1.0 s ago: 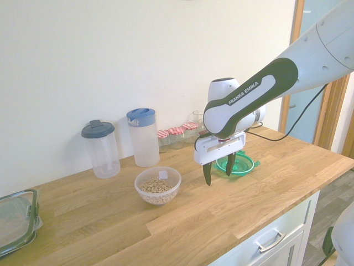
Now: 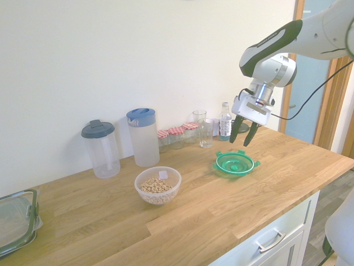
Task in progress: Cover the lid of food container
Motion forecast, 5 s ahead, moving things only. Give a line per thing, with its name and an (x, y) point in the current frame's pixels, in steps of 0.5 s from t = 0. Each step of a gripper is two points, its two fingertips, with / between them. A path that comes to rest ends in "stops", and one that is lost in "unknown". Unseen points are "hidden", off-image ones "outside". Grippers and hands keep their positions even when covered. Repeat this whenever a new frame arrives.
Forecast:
green plastic lid: (235, 165) (235, 165) (235, 165) (235, 165) (235, 165) (237, 164) (240, 163) (235, 149) (228, 134) (220, 121) (199, 132)
robot gripper: (231, 143)/(245, 146) (244, 142)/(256, 148) (237, 155)/(248, 161) (233, 157)/(245, 162) (238, 160)/(246, 164) (243, 161)/(248, 163) (248, 161)/(250, 161) (241, 145)/(243, 144) (232, 127)/(234, 125) (222, 111)/(224, 108) (196, 122)/(198, 119)

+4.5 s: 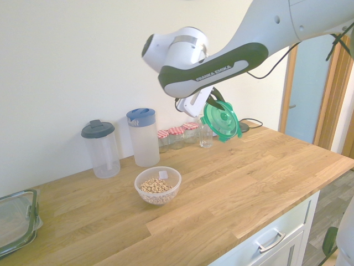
green plastic lid: (221, 120) (200, 131) (179, 142) (173, 151) (170, 156) (169, 158) (167, 159) (164, 163) (161, 168) (158, 173) (156, 177)
robot gripper: (224, 110)/(226, 108) (198, 121)/(200, 119) (171, 133)/(173, 130) (163, 144)/(164, 141) (159, 150)/(160, 147) (156, 153)/(157, 150) (153, 155)/(153, 152) (150, 160)/(150, 157) (147, 166)/(147, 163) (144, 172)/(144, 169) (140, 183)/(140, 172)

